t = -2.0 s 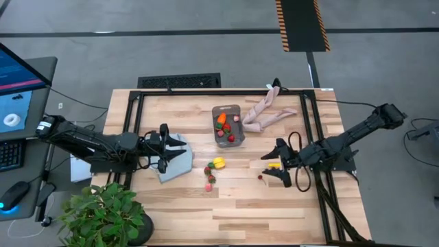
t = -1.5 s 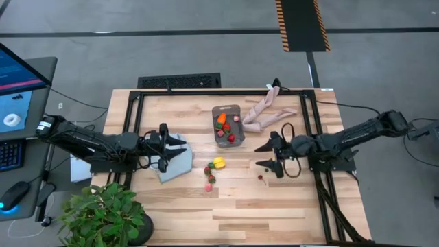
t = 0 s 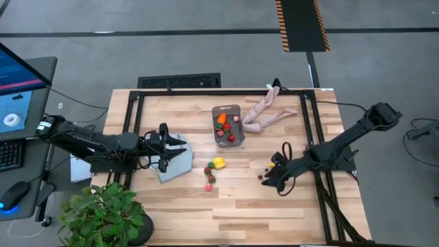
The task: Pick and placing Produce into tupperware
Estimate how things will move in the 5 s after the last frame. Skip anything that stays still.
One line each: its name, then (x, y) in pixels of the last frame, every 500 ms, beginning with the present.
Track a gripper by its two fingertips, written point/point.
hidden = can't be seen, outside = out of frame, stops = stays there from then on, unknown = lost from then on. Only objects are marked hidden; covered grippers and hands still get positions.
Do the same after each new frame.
robot's right gripper: (262, 183)/(265, 176) (261, 184)/(265, 176) (261, 186)/(269, 176) (261, 186)/(270, 176) (257, 182)/(265, 173) (257, 180)/(265, 172) (257, 180)/(264, 172) (257, 182)/(264, 174) (258, 181)/(266, 173) (258, 180)/(264, 174) (254, 175)/(256, 173)

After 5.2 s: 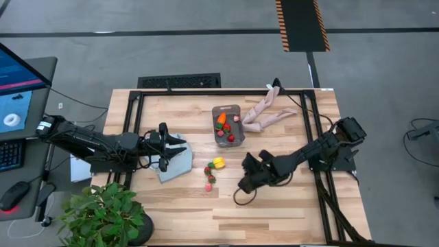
robot's left gripper: (187, 142)/(187, 148) (187, 142)/(187, 148) (187, 142)/(187, 148) (186, 139)/(187, 144) (187, 143)/(187, 149) (191, 143)/(192, 148) (198, 144)/(199, 151) (198, 146)/(199, 160) (194, 147)/(197, 162) (200, 153)/(203, 167) (206, 159)/(208, 173)
robot's right gripper: (245, 170)/(247, 168) (232, 139)/(234, 136) (227, 129)/(230, 124) (224, 135)/(228, 128) (239, 160)/(239, 150) (267, 191)/(262, 180) (266, 183)/(263, 174) stops

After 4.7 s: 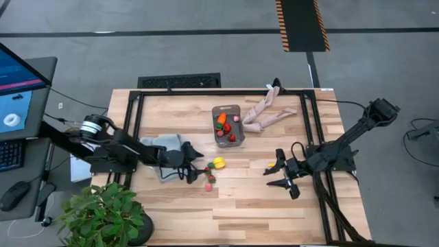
red strawberry: (207, 171) (207, 171) (207, 171) (208, 167) (209, 163) (214, 158) (221, 152) (220, 145) (219, 138) stops
robot's left gripper: (204, 156)/(207, 171) (206, 159)/(209, 173) (207, 163)/(208, 170) (209, 164)/(209, 165) (210, 163)/(210, 163) (216, 160)/(216, 160) (225, 140)/(225, 140) (226, 128)/(226, 128) (224, 131)/(226, 135) (225, 153)/(225, 161) (216, 166)/(217, 174)

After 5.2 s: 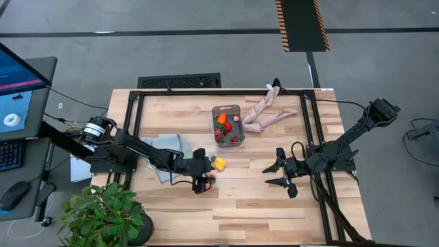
robot's left gripper: (214, 169)/(215, 178) (210, 171)/(211, 180) (210, 172)/(211, 180) (210, 171)/(211, 179) (210, 174)/(211, 181) (211, 178)/(211, 178) (214, 178)/(214, 178) stops

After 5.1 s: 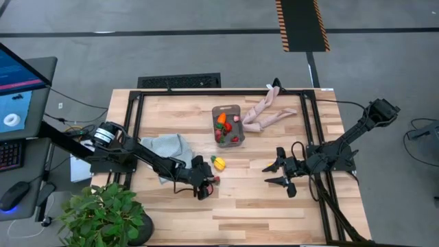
robot's left gripper: (214, 177)/(215, 181) (217, 180)/(217, 180) (219, 182)/(219, 182) (219, 182)/(219, 182) (218, 178)/(219, 180) (216, 181)/(216, 187) (218, 182)/(217, 188) (219, 182)/(219, 187) (221, 182)/(220, 188) (223, 175)/(222, 186) (225, 174)/(224, 185)

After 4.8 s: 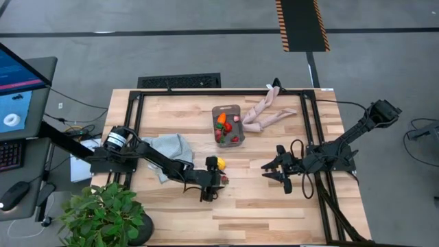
red strawberry: (224, 180) (224, 180) (231, 178) (243, 174) (250, 172) (250, 172) (250, 172) (249, 172) (248, 172) (246, 171) (238, 167)
robot's left gripper: (225, 174)/(224, 186) (226, 173)/(224, 185) (227, 176)/(226, 183) (228, 177)/(227, 179) (232, 174)/(231, 178) (232, 174)/(230, 182) (214, 164)/(212, 172) (213, 160)/(212, 169) stops
robot's right gripper: (262, 175)/(261, 168) (262, 175)/(261, 168) (262, 175)/(261, 168) (262, 174)/(261, 167) (262, 173)/(261, 167) (261, 165)/(262, 159) (260, 169)/(263, 159) (247, 177)/(253, 169) (246, 174)/(252, 167) (246, 171)/(250, 167) (242, 168)/(244, 165)

